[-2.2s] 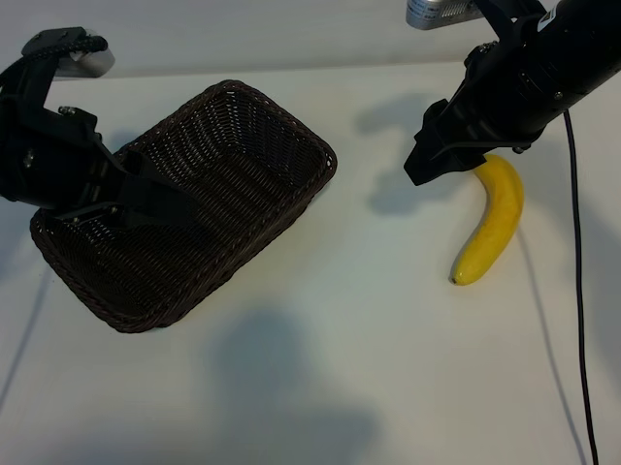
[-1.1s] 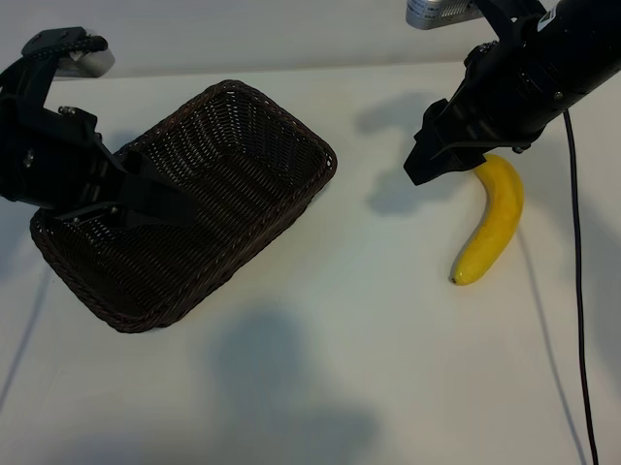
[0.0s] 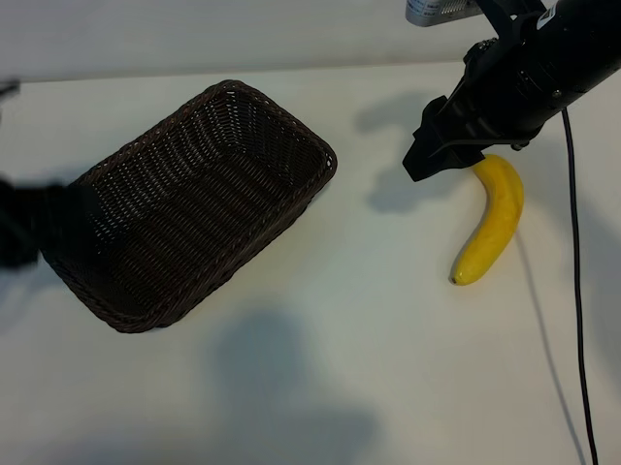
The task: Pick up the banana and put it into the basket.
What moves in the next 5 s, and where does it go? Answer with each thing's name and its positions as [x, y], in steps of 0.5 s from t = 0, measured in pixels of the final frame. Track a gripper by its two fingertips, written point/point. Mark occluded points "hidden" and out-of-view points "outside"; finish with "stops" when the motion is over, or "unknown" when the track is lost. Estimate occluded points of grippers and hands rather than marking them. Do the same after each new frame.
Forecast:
dark brown wicker basket: [184, 205] [184, 205] [184, 205] [190, 207] [193, 199] [193, 178] [224, 155] [259, 145] [277, 143] [282, 164] [284, 172]
robot's left gripper: [36, 255]/[90, 237] [37, 296]/[82, 266] [70, 293]/[109, 261] [101, 278]/[110, 269] [94, 257]/[104, 250] [77, 208]/[88, 202] [111, 188]/[121, 182] [145, 141]/[155, 136] [176, 172]/[184, 167] [187, 193]/[195, 189] [188, 198]/[196, 194]

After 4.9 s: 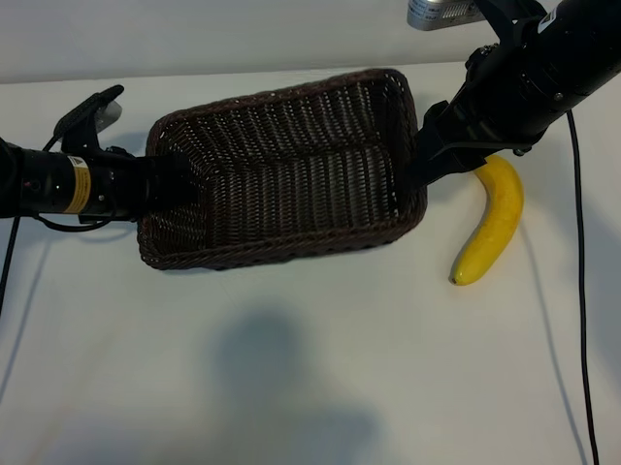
dark brown wicker basket: [283, 171] [285, 175] [284, 178] [288, 175] [294, 176] [293, 178] [282, 181] [271, 184] stops
robot's left gripper: [187, 197]/[196, 193] [191, 200]/[199, 196] [186, 199]/[199, 192] [175, 180]/[197, 167] [180, 177]/[202, 163] [180, 177]/[202, 163] [169, 176]/[190, 160] [125, 121]/[151, 108] [103, 85]/[133, 75] [44, 33]/[82, 28] [10, 21]/[53, 20]

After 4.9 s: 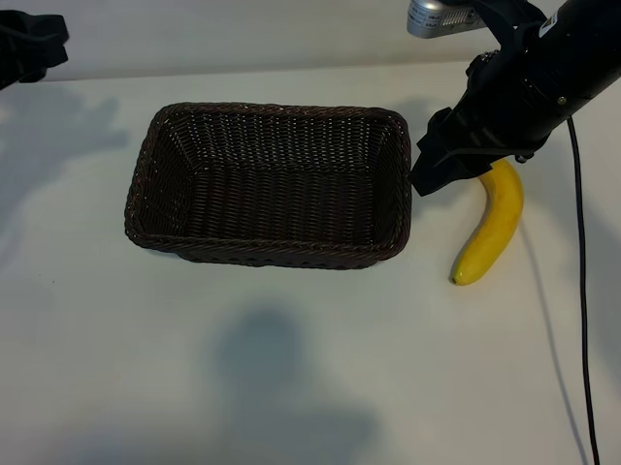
robot's left gripper: [16, 23]/[58, 21] [23, 30]/[63, 26] [102, 118]/[133, 116] [135, 126]/[161, 124] [149, 126]/[172, 122] stops
robot's right gripper: [419, 184]/[453, 169] [419, 184]/[453, 169] [418, 182]/[453, 167] [411, 180]/[445, 166] [419, 148]/[460, 131] [481, 123]/[532, 105] [482, 146]/[532, 131] [498, 158]/[549, 145] [490, 176]/[538, 164] [480, 194]/[527, 183] [491, 191]/[539, 182]

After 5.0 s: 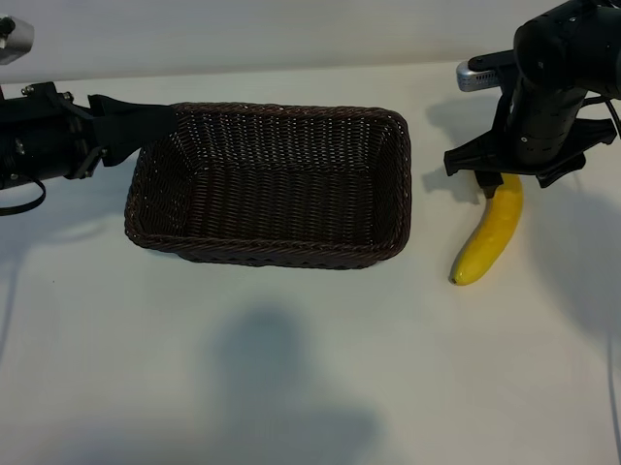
yellow banana: [495, 218] [495, 218] [495, 219] [493, 225] [519, 172] [486, 91] [404, 92] [341, 130] [309, 124] [308, 141] [297, 177]
robot's right gripper: [491, 191]/[538, 182] [488, 197]/[535, 188] [480, 217]/[525, 210] [484, 224]/[516, 219] [509, 173]/[543, 168] [470, 88]/[506, 88] [385, 79]/[418, 77] [329, 138]/[359, 131] [297, 121]/[324, 113] [295, 138]/[322, 130] [292, 145]/[320, 138]

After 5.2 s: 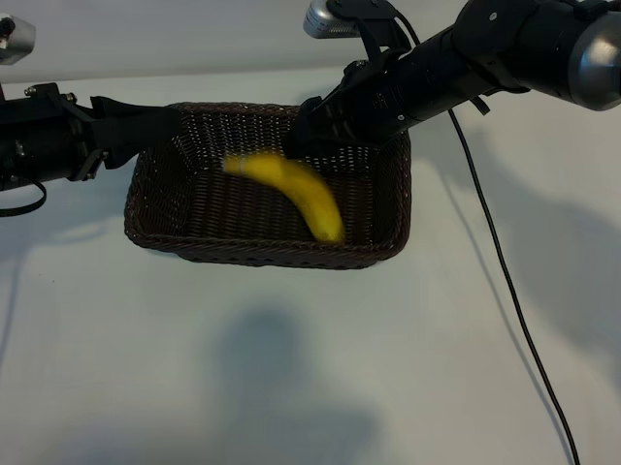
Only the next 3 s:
yellow banana: [293, 189] [291, 214] stops
robot's right gripper: [286, 148]/[325, 139] [285, 152]/[328, 144] [320, 136]/[364, 123] [346, 154]/[388, 137] [358, 153]/[400, 134] [361, 159]/[402, 141] [362, 160]/[402, 142]

